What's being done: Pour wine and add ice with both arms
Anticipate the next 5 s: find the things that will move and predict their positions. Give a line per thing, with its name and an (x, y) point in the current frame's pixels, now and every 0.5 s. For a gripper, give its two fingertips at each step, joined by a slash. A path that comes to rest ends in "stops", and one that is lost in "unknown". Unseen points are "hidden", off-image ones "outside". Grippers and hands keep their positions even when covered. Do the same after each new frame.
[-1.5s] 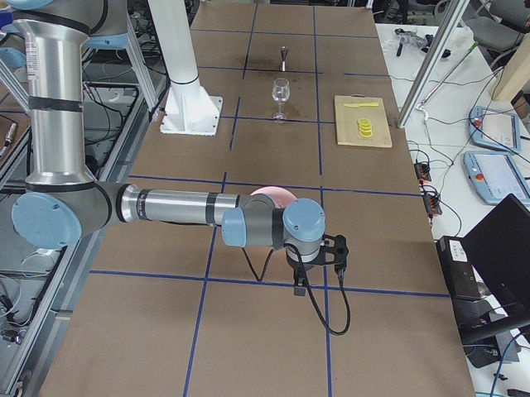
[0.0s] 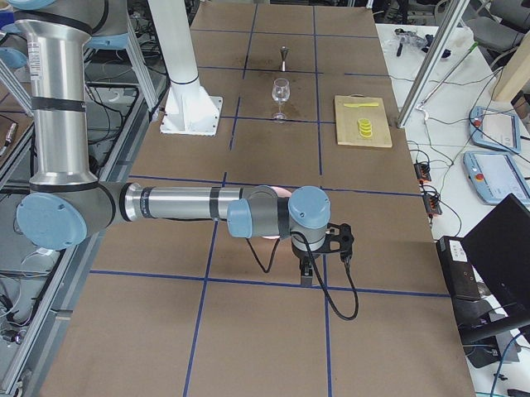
robot's left gripper: outside (292, 10)/(292, 15) (280, 26)/(281, 30) (269, 39)/(271, 46) (272, 45)/(273, 53) (277, 54)/(278, 63) (280, 55)/(281, 64) (282, 54)/(284, 63) (285, 55)/(287, 64) stops
robot's right gripper: (309, 246)/(309, 276) (310, 243)/(310, 272) (314, 231)/(312, 261) (315, 224)/(313, 252) (316, 215)/(314, 243) (317, 210)/(315, 237) stops

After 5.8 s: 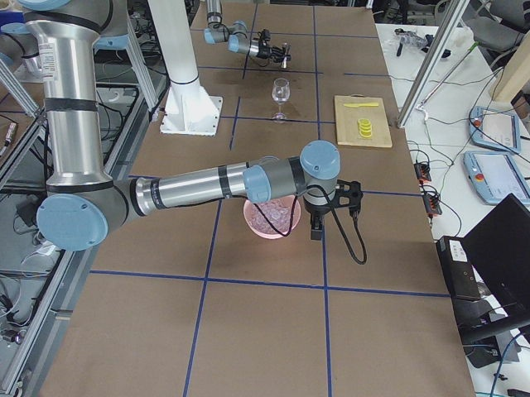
steel jigger: (285, 55) (288, 51) (291, 50) (293, 49) (296, 49) (292, 53) (286, 58) stops
robot's left gripper: (290, 57)/(290, 59) (295, 48)/(296, 50) (303, 45)/(303, 47) (305, 50)/(304, 52) (303, 50)/(303, 53) (299, 55)/(298, 58) (292, 61)/(291, 64) (289, 65)/(287, 68) (291, 62)/(290, 66) stops
robot's right gripper: (318, 207)/(316, 235) (318, 206)/(316, 233) (317, 204)/(316, 232) (318, 193)/(317, 219) (304, 176)/(301, 200) (284, 189)/(281, 211) (276, 194)/(272, 216) stops

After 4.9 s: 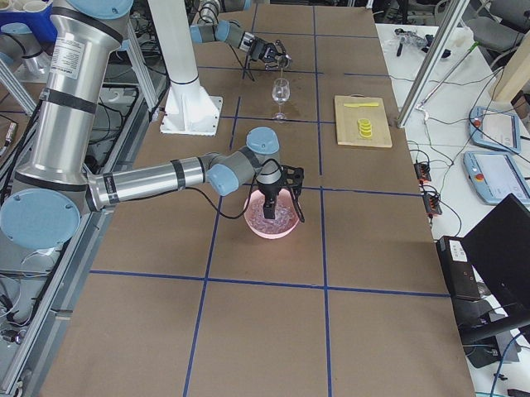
steel jigger: (283, 60) (284, 61) (285, 61) (285, 60) (285, 59) (286, 55) (287, 47) (287, 40) stops
robot's left gripper: (292, 61)/(290, 66) (293, 60)/(291, 64) (294, 59)/(292, 62) (294, 58)/(292, 62) (294, 58)/(292, 62) (295, 51)/(293, 55) (295, 42)/(293, 46) stops
robot's right gripper: (276, 196)/(272, 218) (275, 195)/(272, 217) (275, 195)/(272, 216) (275, 194)/(272, 216) (276, 192)/(273, 214) (276, 197)/(273, 219) (277, 203)/(274, 224) (275, 202)/(272, 222) (278, 206)/(276, 222) (277, 209)/(275, 224) (273, 209)/(271, 223)

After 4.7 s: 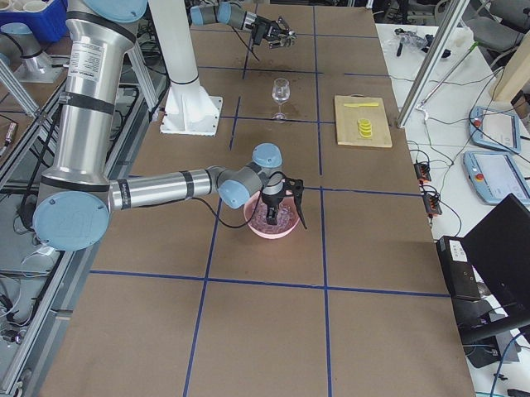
steel jigger: (288, 40) (288, 40) (288, 40) (289, 40) (289, 40) (289, 39) (288, 38) (288, 41) (288, 44) (287, 48) (287, 51)
clear ice cube: (272, 218) (272, 218) (272, 218) (272, 218) (273, 217) (275, 208) (277, 200) (280, 187) (283, 172) (286, 159) (287, 157)
robot's left gripper: (296, 37)/(294, 42) (296, 39)/(294, 43) (296, 39)/(294, 43) (297, 38)/(295, 43) (298, 38)/(296, 42) (297, 36)/(296, 41) (295, 36)/(294, 40) (294, 43)/(293, 46) (293, 47)/(293, 50) (292, 50)/(292, 52) (293, 55)/(293, 57)
robot's right gripper: (276, 209)/(274, 224) (273, 210)/(271, 223) (274, 211)/(272, 224) (275, 212)/(273, 224) (275, 213)/(274, 220) (278, 205)/(278, 211) (281, 195)/(281, 201) (283, 181)/(283, 187) (286, 164)/(286, 171) (291, 152)/(291, 159) (293, 148)/(293, 155)

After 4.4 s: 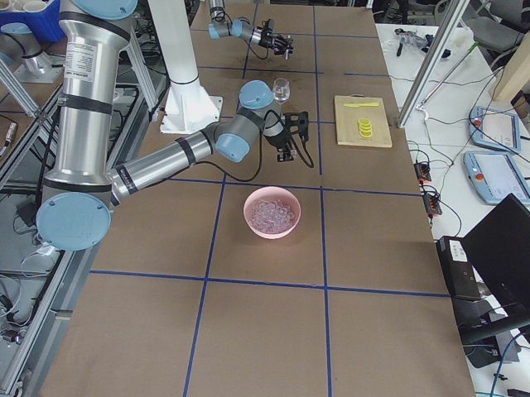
steel jigger: (287, 47) (287, 50) (287, 53) (287, 56) (288, 57) (288, 58) (288, 58) hidden hidden hidden hidden
clear ice cube: (286, 160) (287, 157) (287, 155) (288, 152) (290, 145) (291, 137) (292, 116) (294, 98) (293, 87) (287, 83) (281, 81)
robot's left gripper: (293, 49)/(292, 52) (293, 54)/(292, 56) (293, 57)/(293, 59) (293, 58)/(293, 60) (293, 57)/(293, 60) (292, 55)/(292, 60) (288, 54)/(288, 63) (282, 54)/(280, 62) (271, 50)/(268, 58) (267, 47)/(263, 55) (270, 40)/(266, 48)
robot's right gripper: (291, 153)/(291, 160) (293, 149)/(293, 155) (293, 147)/(293, 154) (293, 144)/(293, 151) (294, 140)/(294, 147) (296, 126)/(296, 133) (295, 105)/(295, 112) (297, 90)/(297, 96) (295, 81)/(295, 87) (285, 76)/(285, 82) (278, 74)/(279, 80)

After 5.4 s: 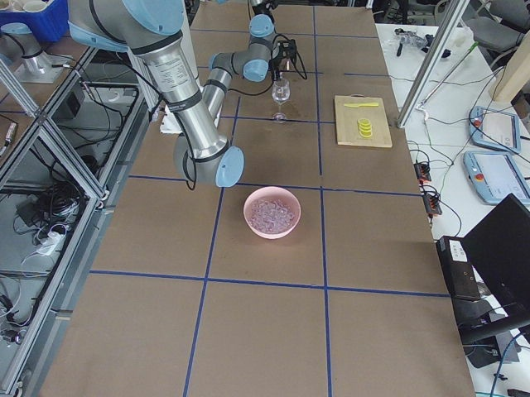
clear ice cube: (276, 79) (277, 82) (277, 85) (279, 89) (280, 93) stops
robot's left gripper: (274, 35)/(268, 42) (275, 30)/(270, 37) (275, 26)/(270, 33) (281, 15)/(275, 22) (290, 4)/(283, 13) outside/(303, 2) outside outside outside outside outside
robot's right gripper: (278, 75)/(278, 80) (278, 69)/(278, 82) (279, 67)/(279, 85) (287, 70)/(286, 88) (298, 91)/(299, 108) (310, 122)/(315, 138) (311, 155)/(318, 173) (314, 193)/(322, 218) (311, 226)/(318, 254) (311, 246)/(314, 276) (307, 252)/(310, 282)

